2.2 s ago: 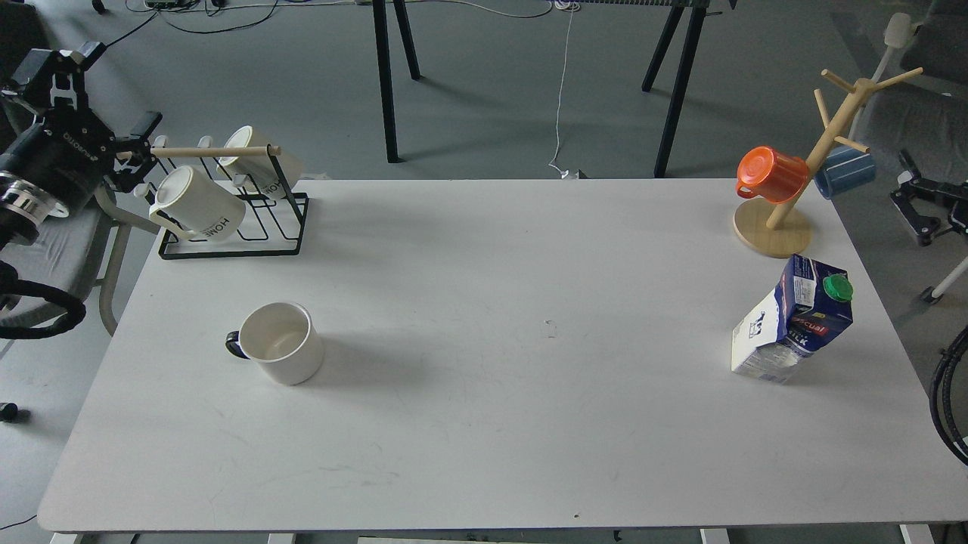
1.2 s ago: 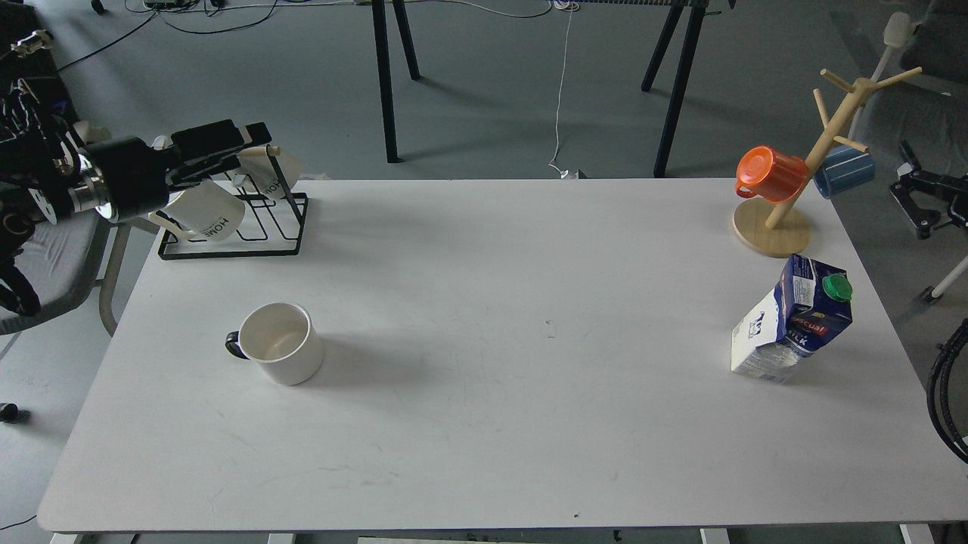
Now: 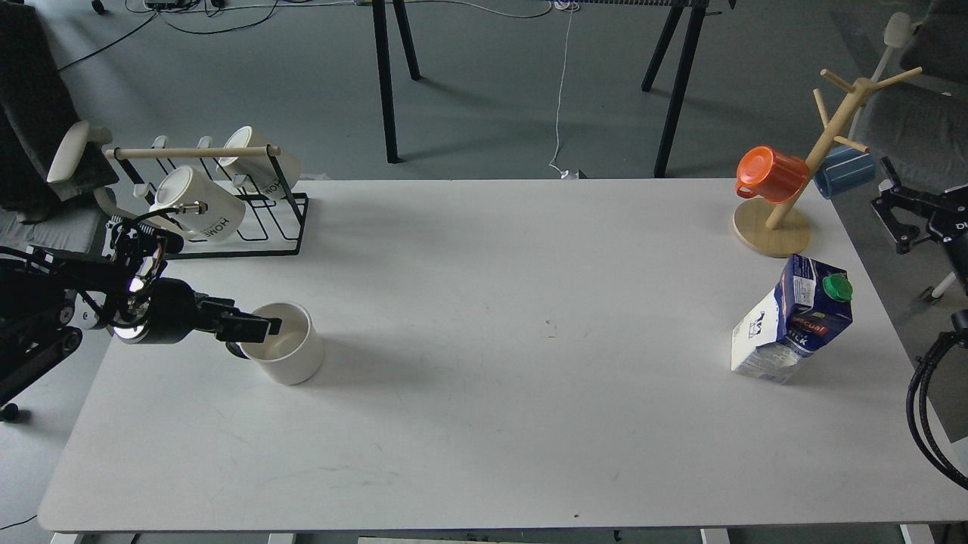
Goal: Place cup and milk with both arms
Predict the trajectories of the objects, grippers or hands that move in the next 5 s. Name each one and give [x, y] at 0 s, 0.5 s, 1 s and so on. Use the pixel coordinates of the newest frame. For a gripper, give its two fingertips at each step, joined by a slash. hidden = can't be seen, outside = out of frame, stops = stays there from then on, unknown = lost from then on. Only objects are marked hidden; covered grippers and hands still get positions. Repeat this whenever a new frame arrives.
white mug with black handle: [280, 343] [280, 343] [281, 343] [294, 326] [332, 276] [483, 304] [520, 346] [532, 362] [541, 366] stops
robot's left gripper: [275, 324]/[231, 308] [268, 327]/[224, 314] [280, 325]/[253, 317] [274, 321]/[272, 320] [312, 260]/[310, 259] [487, 286]/[485, 284] [515, 334]/[507, 328] [515, 341]/[484, 319] [405, 94]/[396, 133] [118, 16]/[173, 73] [149, 51]/[201, 105]
robot's right gripper: outside/[886, 162] outside/[889, 163] outside/[891, 165] outside/[893, 169] outside/[899, 168] outside/[925, 187] outside/[927, 187] outside/[926, 187] outside outside [946, 430]/[868, 431]

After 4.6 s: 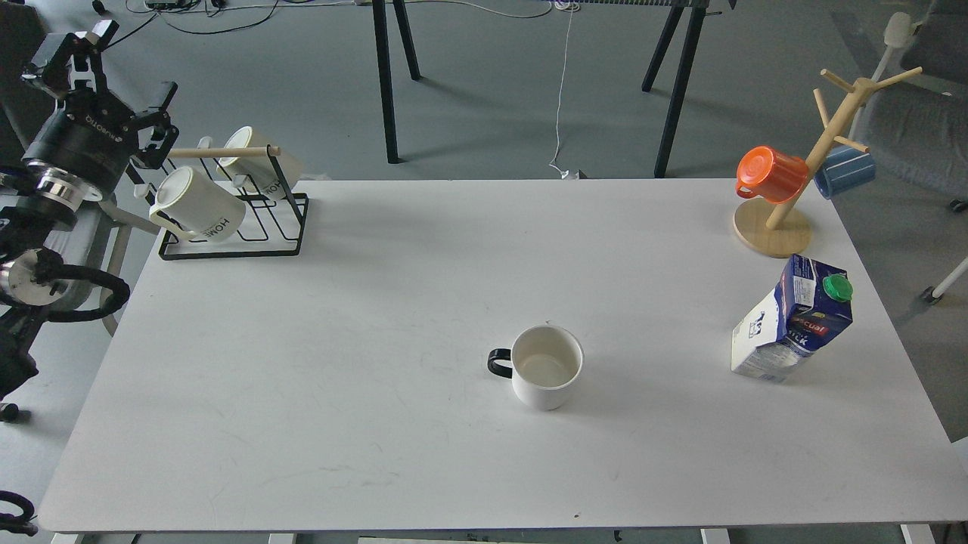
blue and white milk carton with green cap: [790, 319] [790, 319] [790, 319] [791, 318] [783, 315] [748, 311] [674, 298] [646, 315] [629, 326] stops
robot's left gripper: [124, 35]/[179, 91] [153, 55]/[204, 109] [167, 76]/[216, 129] [165, 90]/[213, 142] [164, 103]/[212, 155] [164, 113]/[210, 164] [164, 116]/[210, 167] [158, 120]/[204, 171] [158, 121]/[204, 171] [158, 127]/[203, 177] [159, 128]/[204, 179]
robot's right gripper: outside [880, 415]/[810, 419] [828, 360]/[761, 363] [817, 322]/[751, 323] [797, 307]/[764, 307] [758, 300]/[731, 303] [690, 283]/[663, 290] [656, 305]/[630, 314] [635, 317]/[607, 329] [653, 318]/[596, 344] [669, 344]/[611, 370]

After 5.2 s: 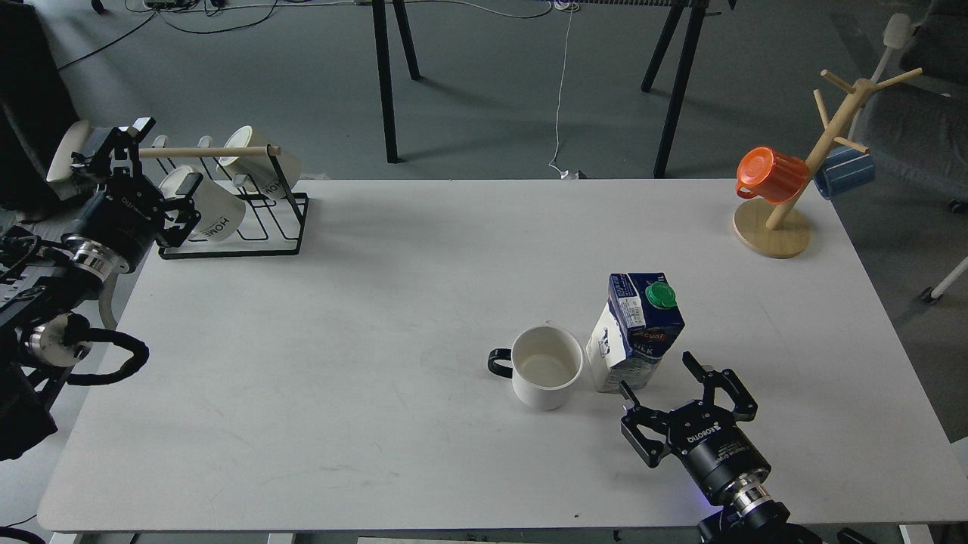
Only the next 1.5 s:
robot's right gripper: [683, 361]/[625, 388] [735, 368]/[673, 398] outside/[892, 273] outside/[899, 140]

